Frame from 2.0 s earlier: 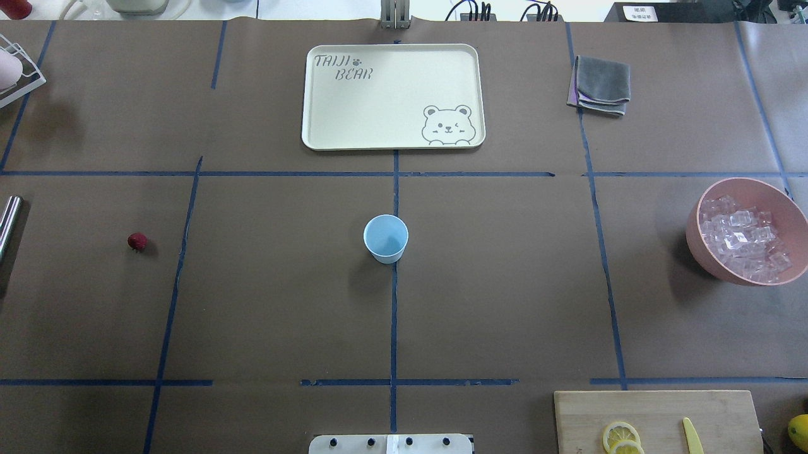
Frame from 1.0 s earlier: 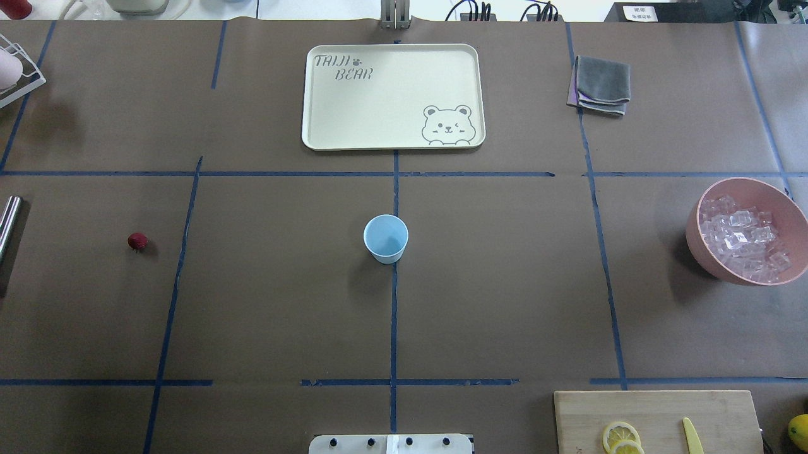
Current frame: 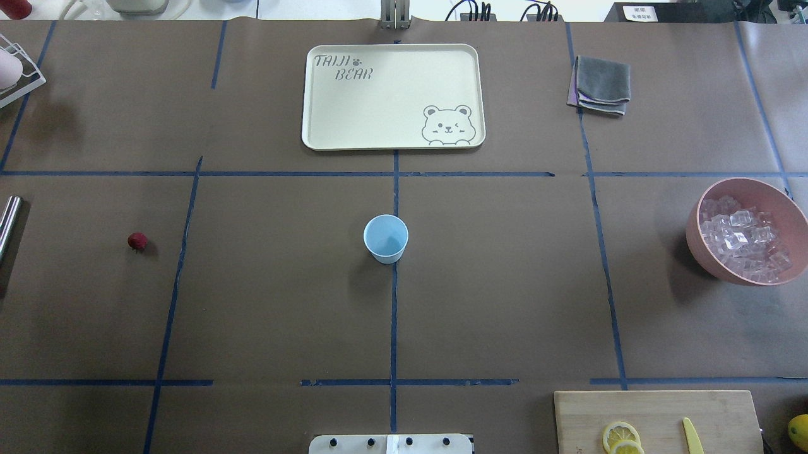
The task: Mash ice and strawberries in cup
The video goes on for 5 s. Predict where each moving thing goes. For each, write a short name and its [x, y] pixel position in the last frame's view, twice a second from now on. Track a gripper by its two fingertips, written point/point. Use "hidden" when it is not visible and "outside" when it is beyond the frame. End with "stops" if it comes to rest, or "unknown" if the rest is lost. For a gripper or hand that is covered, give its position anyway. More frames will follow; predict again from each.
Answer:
robot's right gripper: outside outside [794, 221]/outside [781, 233]/outside [768, 237]/[799, 227] [758, 240]/[786, 230] [753, 240]/[780, 230] stops

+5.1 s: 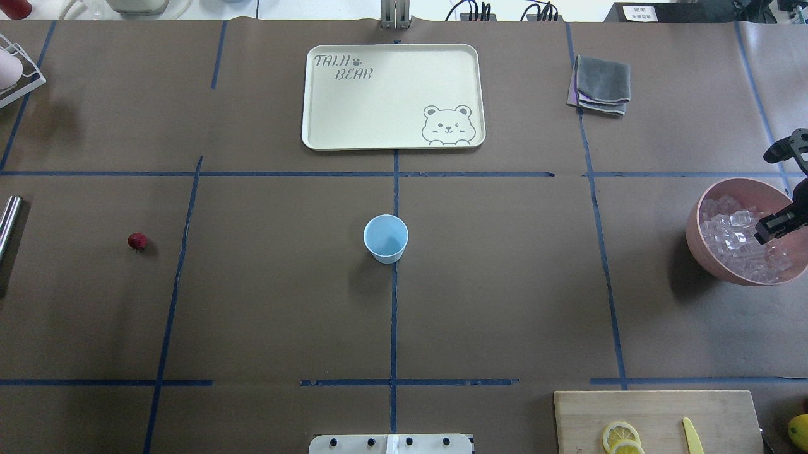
clear ice cube: [759, 238] [768, 239] [800, 243] [749, 194] [632, 201] [508, 215] [420, 225] [388, 228] [384, 233] [383, 240] [382, 245]
robot's right gripper: [756, 240]/[774, 233] [765, 239]/[775, 235] [803, 246]/outside [753, 197]/[764, 194] [617, 175]/[628, 174] [478, 211]/[490, 211] [406, 226]/[419, 225] [382, 226]/[394, 225] [377, 230]/[390, 229] [368, 232]/[397, 231] [362, 232]/[403, 230]

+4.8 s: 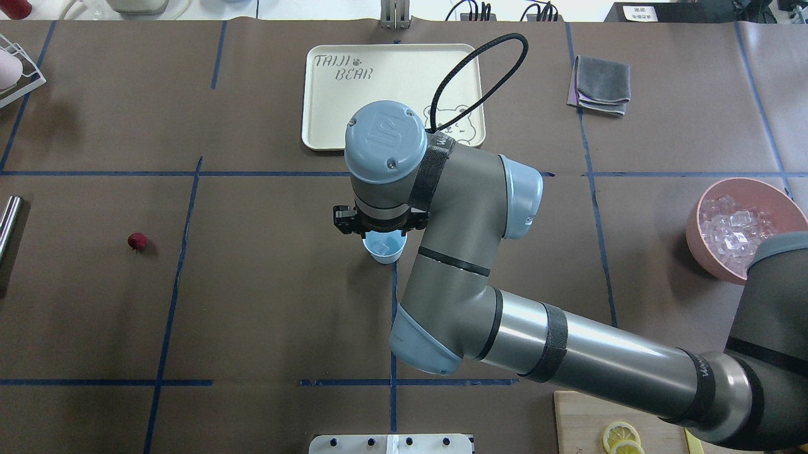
robot's right gripper: [365, 232]/[401, 230] [357, 230]/[407, 227] [355, 227]/[408, 226] [386, 206]/[440, 206] [522, 201]/[580, 199] [660, 210]/[714, 208] [726, 222]/[776, 218] [726, 226]/[774, 225] [715, 237]/[759, 235] [715, 240]/[754, 238] [719, 243]/[752, 241]

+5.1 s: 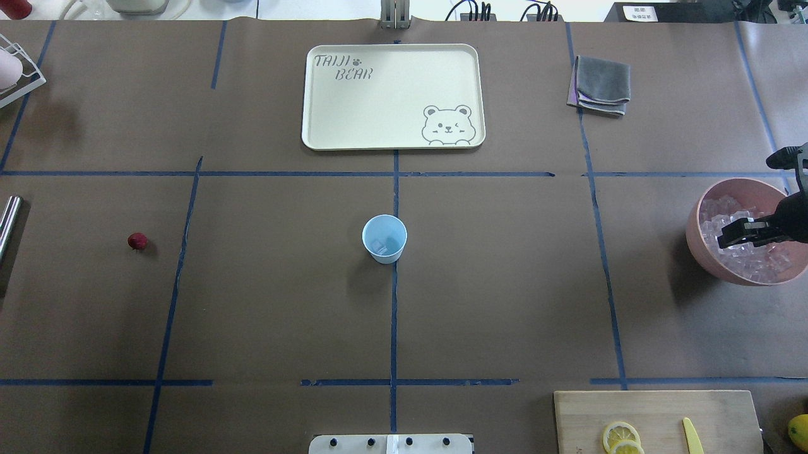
clear ice cube: [731, 241] [731, 241] [732, 238] [714, 222] [639, 198] [498, 205] [397, 220] [376, 229] [377, 230] [385, 238] [390, 242]
robot's right gripper: [719, 243]/[752, 241] [721, 242]/[747, 241] [729, 241]/[740, 240] [724, 228]/[736, 227] [634, 193]/[647, 193] [482, 206]/[495, 206] [379, 220]/[391, 220] [370, 227]/[382, 228] [371, 228]/[383, 229] [368, 228]/[387, 229] [364, 227]/[392, 228]

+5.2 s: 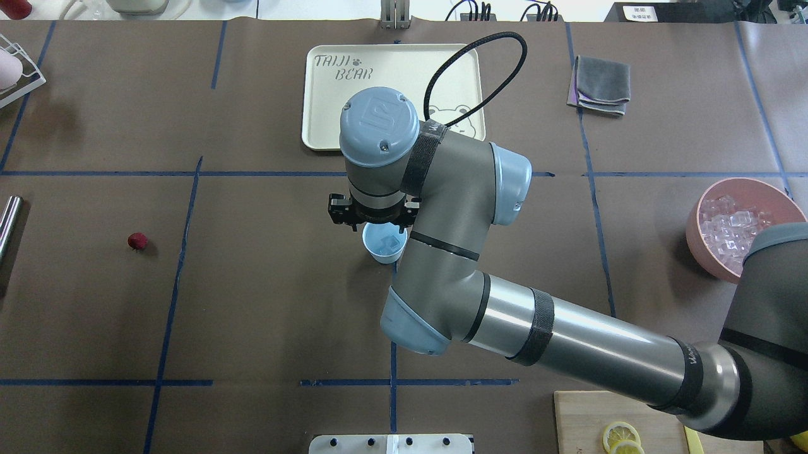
robot's right gripper: [358, 226]/[398, 227] [352, 219]/[404, 221] [448, 193]/[504, 194] [645, 178]/[702, 169] [729, 197]/[783, 186] [738, 212]/[787, 204] [735, 217]/[784, 210] [725, 216]/[766, 210] [722, 222]/[758, 215] [725, 226]/[757, 220] [729, 225]/[750, 222]

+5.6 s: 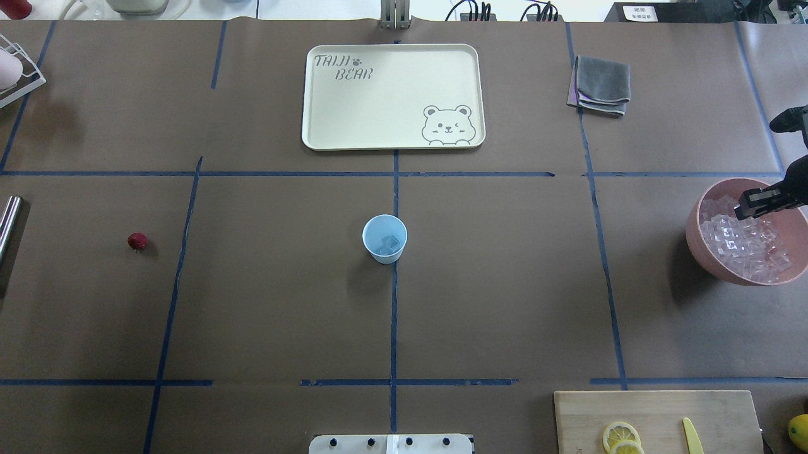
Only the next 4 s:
clear ice cube: [740, 212] [674, 195] [531, 197] [421, 211] [388, 231] [381, 235] stops
robot's right gripper: [737, 214]/[749, 213] [671, 195]/[684, 194] [515, 198]/[528, 198] [411, 210]/[423, 211] [381, 229]/[394, 230] [373, 232]/[386, 232] [363, 230]/[397, 231] [355, 228]/[407, 230] [354, 222]/[407, 224]

